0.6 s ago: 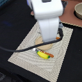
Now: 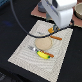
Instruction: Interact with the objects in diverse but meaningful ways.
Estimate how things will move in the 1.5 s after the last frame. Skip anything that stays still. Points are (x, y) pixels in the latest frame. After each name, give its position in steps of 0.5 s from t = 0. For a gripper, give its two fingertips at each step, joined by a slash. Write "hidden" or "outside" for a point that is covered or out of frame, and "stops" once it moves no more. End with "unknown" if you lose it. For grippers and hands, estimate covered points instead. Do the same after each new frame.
gripper: (55, 27)/(49, 18) (57, 25)/(52, 16) (53, 25)/(53, 16) (51, 21)/(54, 13)

